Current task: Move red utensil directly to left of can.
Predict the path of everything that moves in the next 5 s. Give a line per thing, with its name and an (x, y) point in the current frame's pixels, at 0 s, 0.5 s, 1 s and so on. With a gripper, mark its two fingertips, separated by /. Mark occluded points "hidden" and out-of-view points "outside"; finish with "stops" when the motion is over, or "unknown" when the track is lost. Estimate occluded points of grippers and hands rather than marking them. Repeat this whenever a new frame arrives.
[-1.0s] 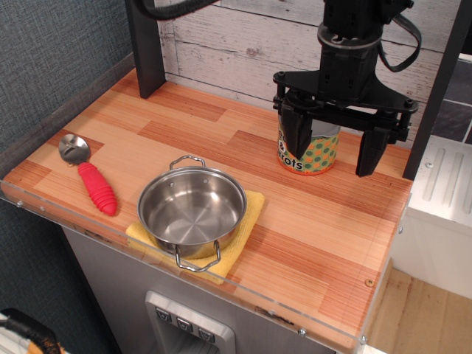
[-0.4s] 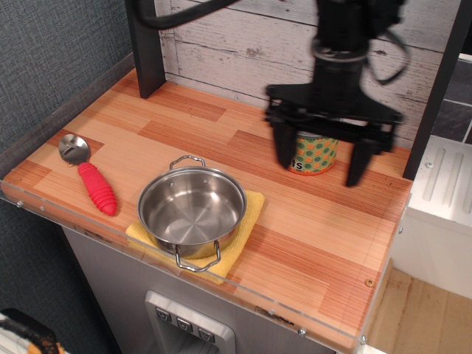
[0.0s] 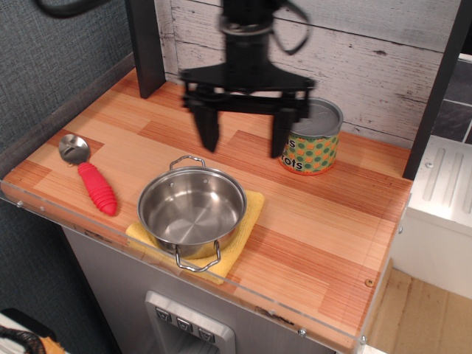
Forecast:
spoon with red handle: (88, 174) (88, 174) (88, 174) (88, 174) (88, 174) (86, 175) (85, 176) (99, 143) (122, 105) (159, 97) (201, 90)
black robot gripper: (211, 151)/(276, 157) (136, 152)/(201, 148) (76, 161)/(136, 147) (71, 180)/(126, 166) (69, 198)/(121, 181) (78, 200)/(112, 188) (79, 201)/(108, 190) (99, 168)/(126, 154) (132, 131)/(154, 114) (175, 121)/(191, 104) (215, 112)/(229, 95)

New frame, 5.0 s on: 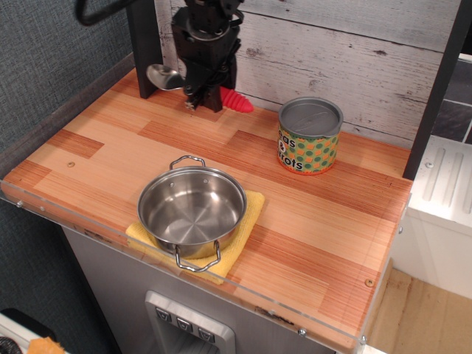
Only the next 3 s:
spoon with red handle: (201, 90) (206, 101) (206, 111) stops
black robot gripper: (215, 112)/(229, 95) (219, 120)/(231, 104) (218, 128)/(232, 111) (210, 129)/(235, 103) (207, 114)/(235, 86) (175, 99)/(217, 79) (147, 81)/(209, 74)

